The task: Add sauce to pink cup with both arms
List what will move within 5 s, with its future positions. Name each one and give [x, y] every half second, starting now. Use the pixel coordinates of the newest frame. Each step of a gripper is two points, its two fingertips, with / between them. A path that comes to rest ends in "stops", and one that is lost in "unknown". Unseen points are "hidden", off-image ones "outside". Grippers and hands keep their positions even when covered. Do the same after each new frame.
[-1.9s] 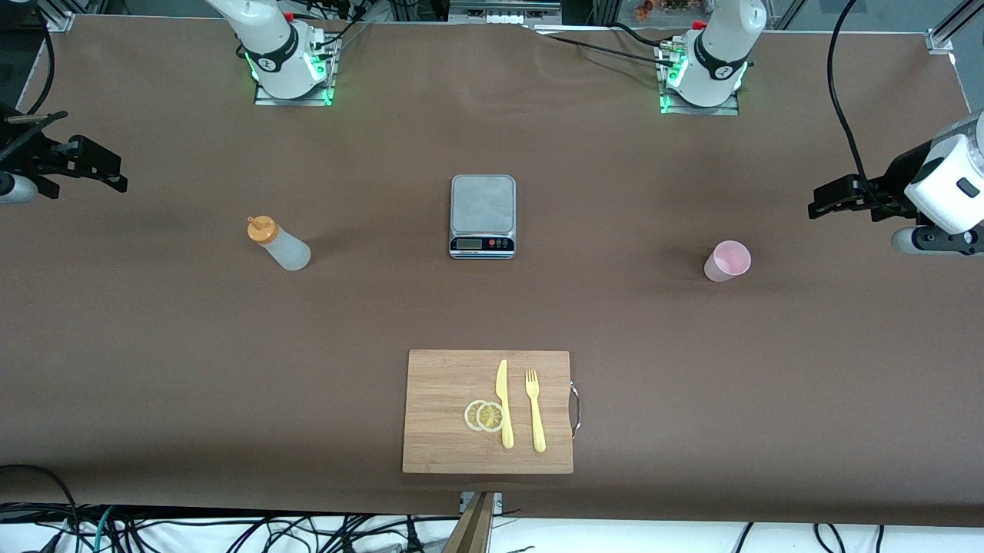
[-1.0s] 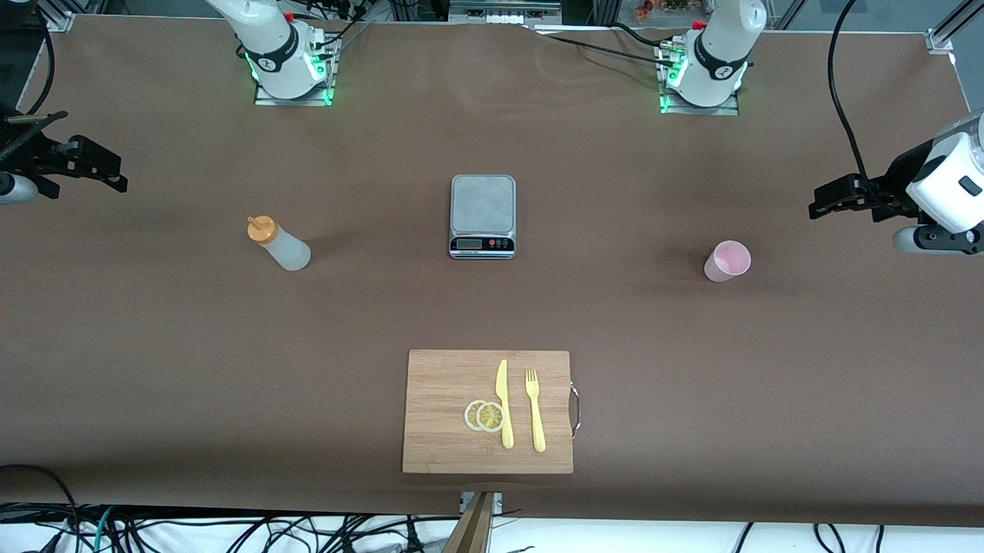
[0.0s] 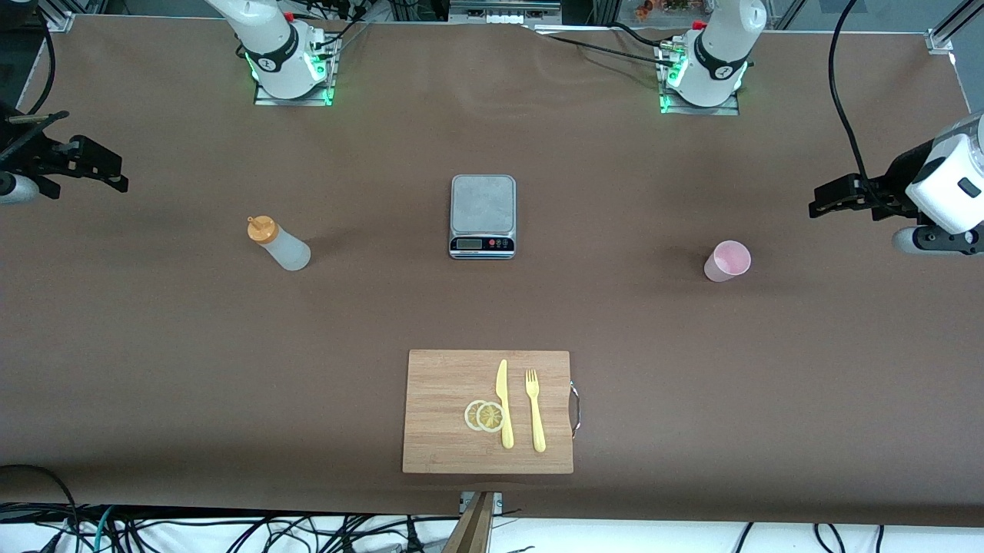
pink cup: [727, 261] [727, 261] [727, 261] [727, 261] [727, 261] [727, 261] [727, 259] [711, 260] [640, 243] [546, 206] [489, 192]
robot's left gripper: [813, 211]/[870, 213] [813, 217]/[868, 218] [793, 234]/[845, 240] [772, 255]/[818, 258] [746, 256]/[786, 258] [736, 254]/[774, 255] [738, 255]/[756, 255] [734, 259]/[736, 259] [660, 244]/[662, 245] [563, 201]/[565, 201] [504, 187]/[506, 187]

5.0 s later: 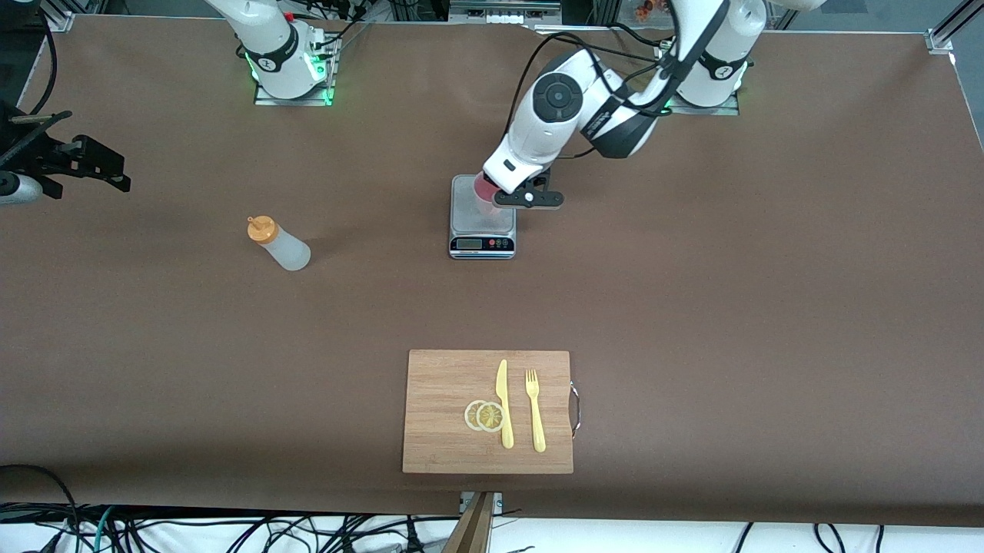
robot's left gripper: [506, 187]/[507, 187] [498, 187]/[501, 187] [485, 188]/[512, 187] [511, 208]/[557, 206] [654, 240]/[704, 239] [778, 237]/[831, 232] [817, 214]/[873, 213] stops
robot's right gripper: [62, 192]/[125, 187] [64, 190]/[127, 184] [65, 189]/[127, 183] [72, 189]/[133, 184] [85, 179]/[143, 170] [100, 195]/[141, 166] [141, 219]/[160, 178] [187, 252]/[194, 208] [223, 261]/[225, 220] [255, 259]/[254, 220] [277, 259]/[276, 222]

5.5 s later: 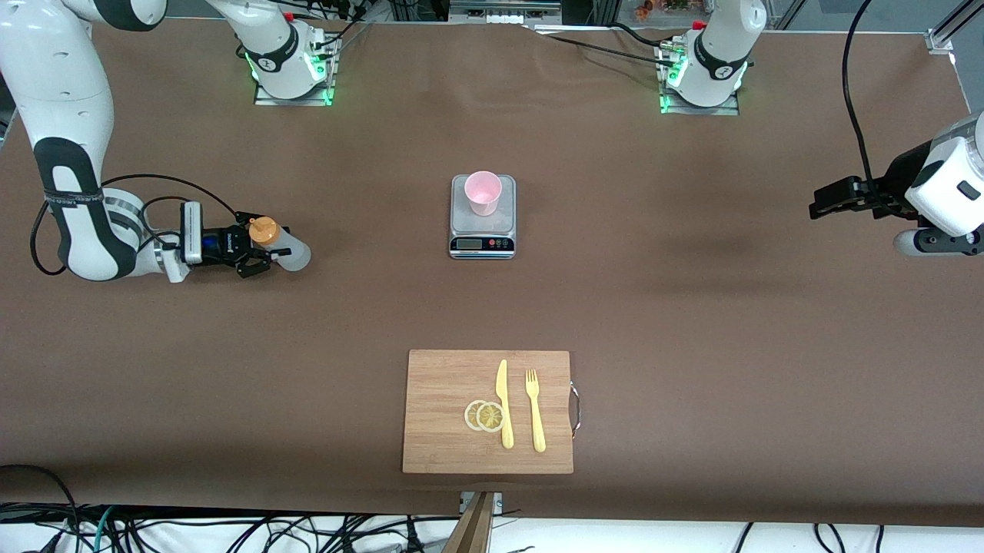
sauce bottle with orange cap: [280, 244] [293, 247] [322, 251] [364, 236] [381, 206] [392, 191] [403, 188] [414, 185] stops
robot's right gripper: [290, 250]/[289, 230] [301, 248]/[298, 230] [334, 253]/[329, 236] [376, 245]/[370, 228] [387, 220]/[383, 202] [404, 203]/[402, 186] [412, 203]/[411, 187] [417, 200]/[417, 184] stops

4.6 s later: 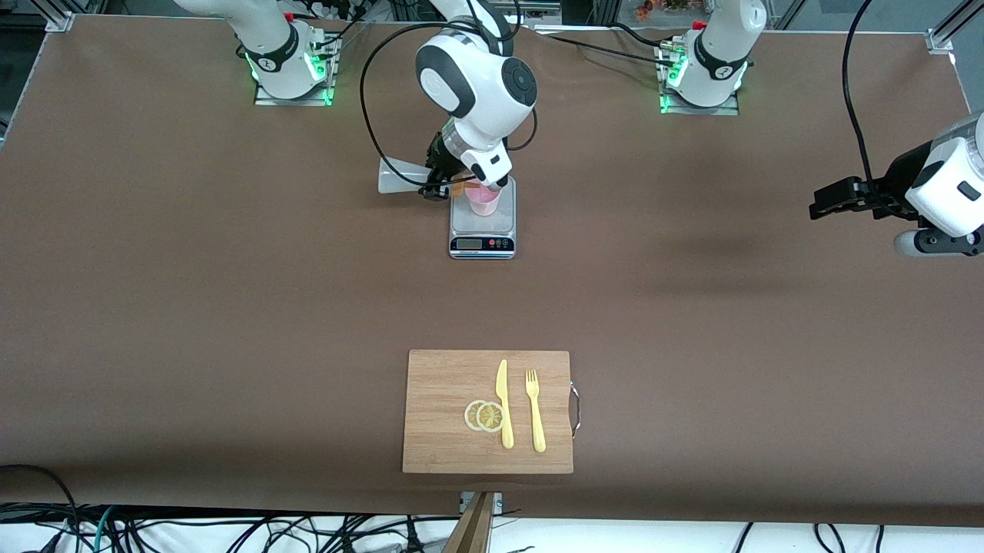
sauce bottle with orange cap: [420, 181] [417, 178] [417, 174] [417, 177] [420, 172] [420, 167] [412, 167] [398, 181] [366, 201] [321, 212] [290, 221]
robot's right gripper: [421, 195]/[422, 180] [420, 193]/[421, 179] [418, 186]/[420, 171] [420, 190]/[423, 175] [427, 187]/[431, 171] [430, 183]/[433, 166] [426, 180]/[429, 163] [407, 195]/[409, 177] [375, 212]/[373, 193] [336, 216]/[330, 199] [305, 221]/[298, 205]

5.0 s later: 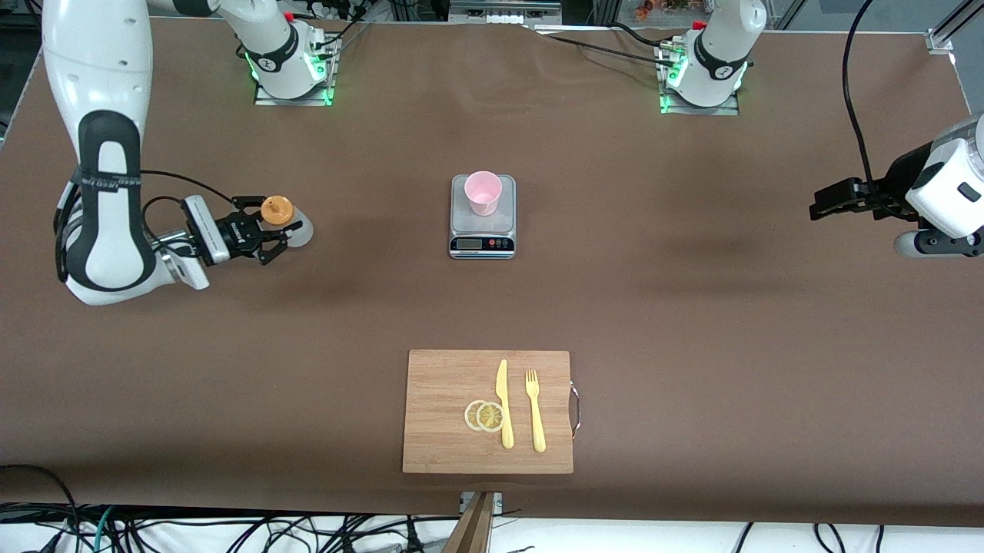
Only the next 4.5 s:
sauce bottle with orange cap: [288, 221] [269, 238] [268, 251] stops
robot's right gripper: [302, 222]/[295, 207] [281, 235]/[276, 223] [279, 250]/[274, 235] [243, 267]/[235, 230] [205, 272]/[200, 230] [193, 258]/[180, 214] [190, 255]/[182, 215] [160, 237]/[177, 202] [118, 219]/[157, 191] [107, 199]/[158, 204]

